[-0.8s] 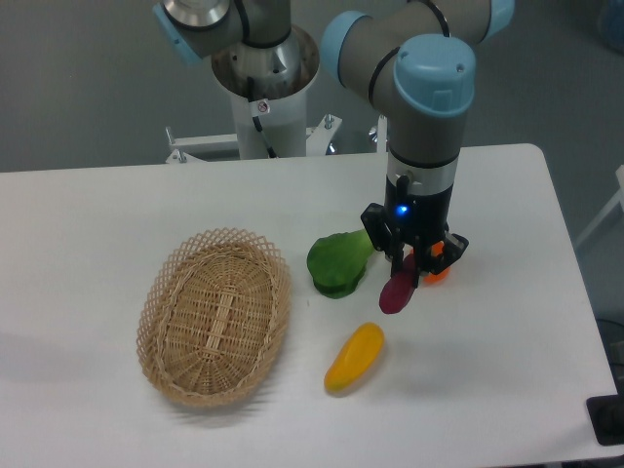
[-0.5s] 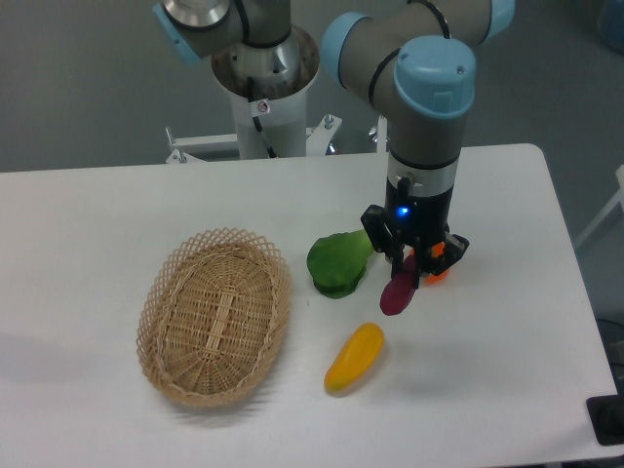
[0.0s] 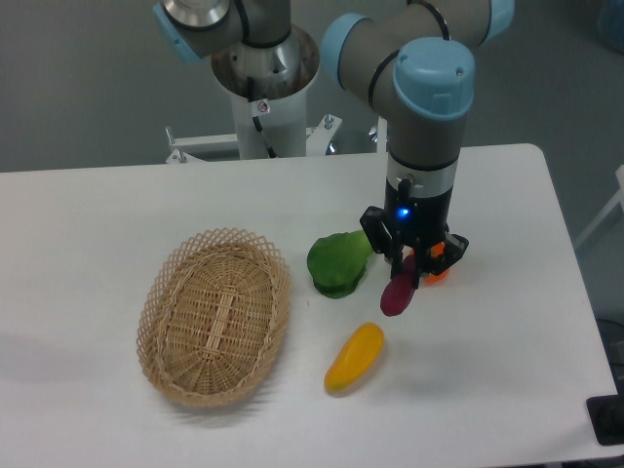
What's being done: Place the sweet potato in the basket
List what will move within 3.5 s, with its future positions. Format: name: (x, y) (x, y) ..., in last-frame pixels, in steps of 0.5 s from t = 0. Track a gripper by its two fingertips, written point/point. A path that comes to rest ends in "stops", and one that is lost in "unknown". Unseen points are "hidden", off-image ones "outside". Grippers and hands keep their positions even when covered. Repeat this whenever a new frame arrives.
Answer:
purple sweet potato: (400, 288) (385, 314) (328, 315) (271, 315) (214, 316) (217, 319) (221, 322) (221, 323)
gripper: (415, 284)/(395, 276) (401, 307)/(381, 300) (340, 340)/(321, 335) (248, 315)/(231, 309) (225, 308)/(210, 302) (233, 316)/(198, 301) (258, 318)/(209, 302) (356, 322)/(300, 307)

